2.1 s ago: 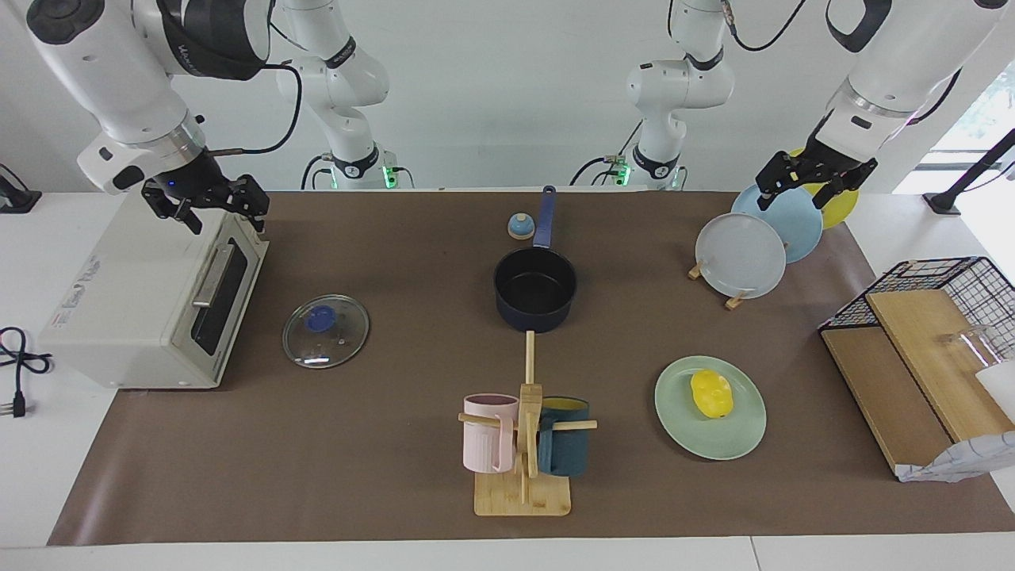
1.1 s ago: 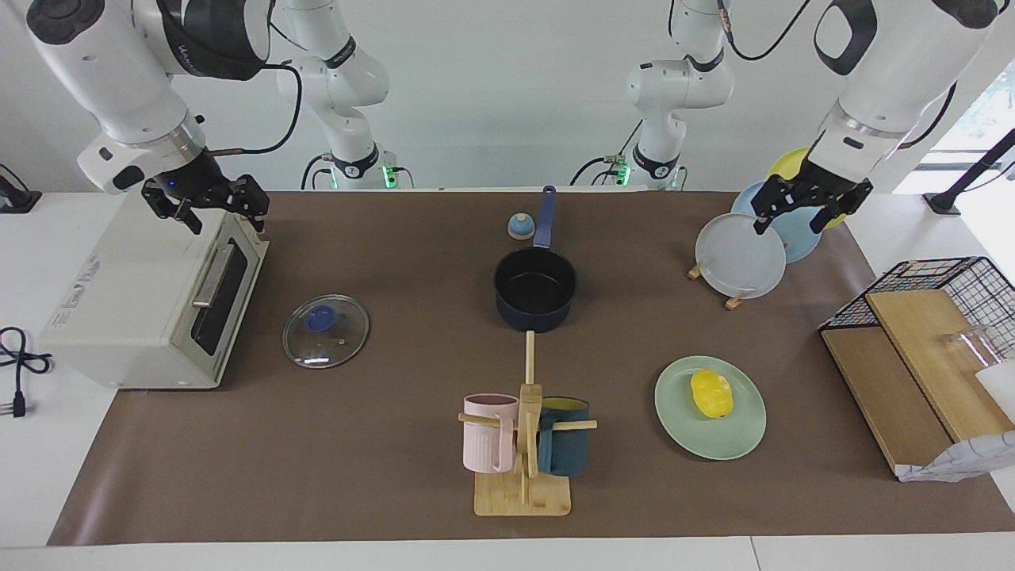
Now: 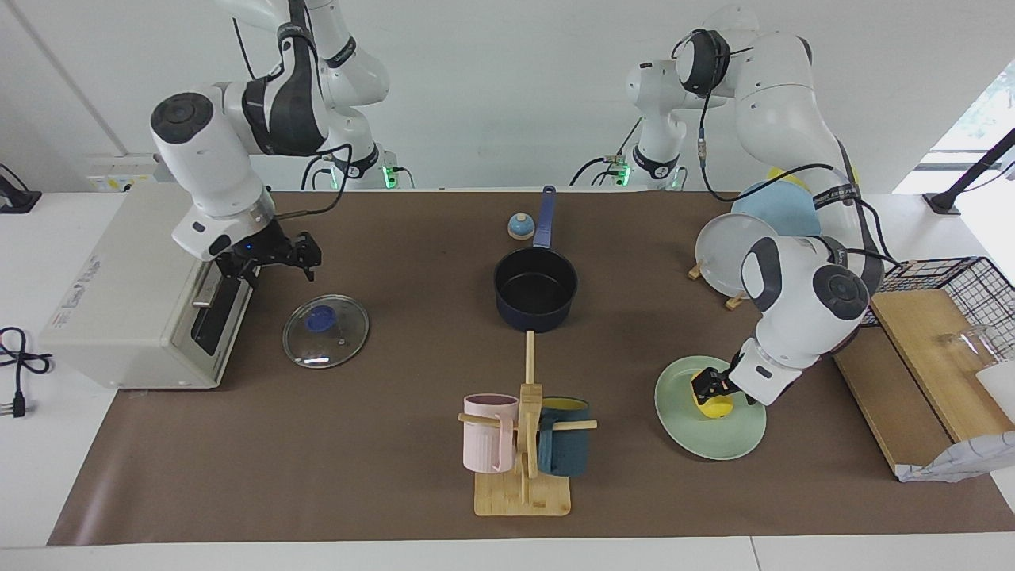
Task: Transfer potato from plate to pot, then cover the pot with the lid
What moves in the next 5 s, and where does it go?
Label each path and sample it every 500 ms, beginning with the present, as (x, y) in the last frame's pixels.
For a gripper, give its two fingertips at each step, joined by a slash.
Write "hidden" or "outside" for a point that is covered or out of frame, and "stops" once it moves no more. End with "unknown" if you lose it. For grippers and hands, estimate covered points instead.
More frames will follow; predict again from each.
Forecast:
yellow potato: (712, 393) (714, 395) (715, 393) (697, 314) (600, 270) (550, 267) (539, 280) stops
glass lid with blue knob: (325, 332) (325, 332) (325, 332) (325, 332) (325, 332) (324, 332) (325, 325) (357, 312) (369, 308) (391, 301) (459, 279)
robot's left gripper: (702, 400)/(748, 400) (699, 402)/(743, 401) (705, 404)/(735, 404) (703, 333)/(734, 331) (570, 268)/(601, 268) (529, 272)/(556, 273) (523, 291)/(549, 292) (521, 291)/(547, 292) (516, 287)/(556, 288) (610, 252)/(660, 249) (740, 237)/(790, 236)
robot's right gripper: (258, 285)/(309, 278) (294, 317)/(340, 307) (299, 322)/(343, 312) (300, 323)/(344, 313) (302, 324)/(342, 314) (308, 324)/(337, 316) (303, 319)/(333, 309) (340, 303)/(372, 293) (350, 300)/(382, 291) (365, 296)/(398, 287) (443, 268)/(475, 263)

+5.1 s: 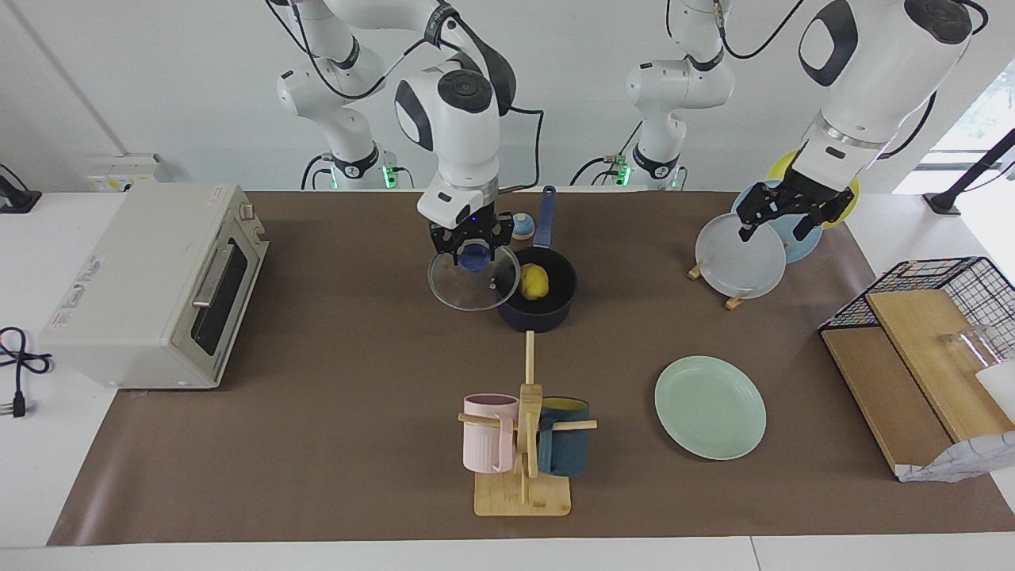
glass lid with blue knob: (474, 274) (530, 265) (541, 269) stops
robot's left gripper: (748, 237)/(798, 236) (760, 227)/(811, 225) (765, 221)/(818, 218) stops
robot's right gripper: (458, 263)/(490, 259) (522, 248)/(553, 244) (526, 261)/(555, 258) (524, 264)/(553, 261) (523, 264)/(553, 262) (523, 264)/(552, 262) (522, 265)/(551, 262) (519, 265)/(551, 262) (514, 264)/(557, 260) (480, 262)/(529, 260) (325, 253)/(384, 250)

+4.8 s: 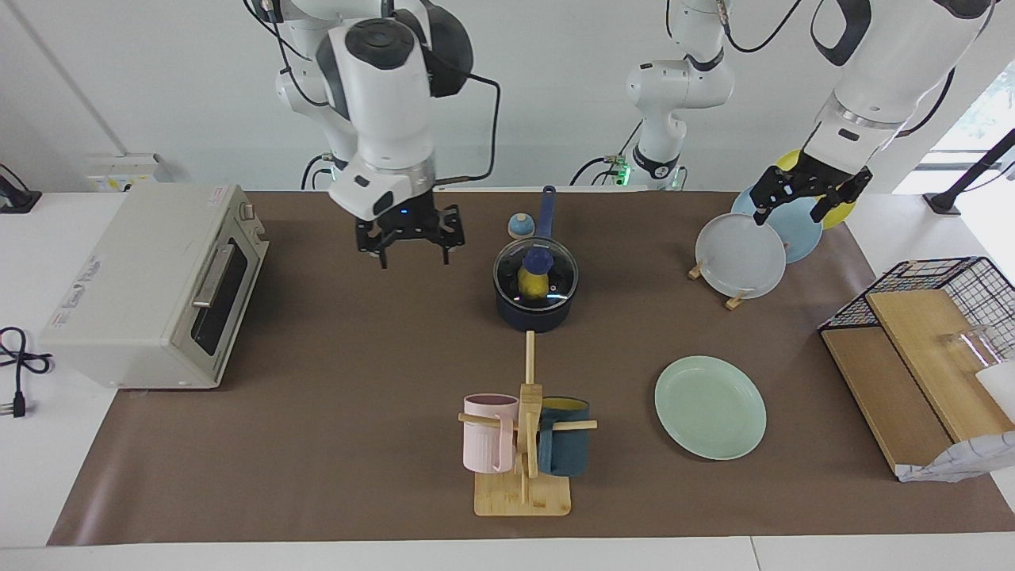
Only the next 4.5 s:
robot's right gripper: (388, 265)/(444, 261) (265, 232)/(325, 233) (240, 226)/(297, 230) (240, 221)/(296, 224) (224, 231)/(280, 233) stops

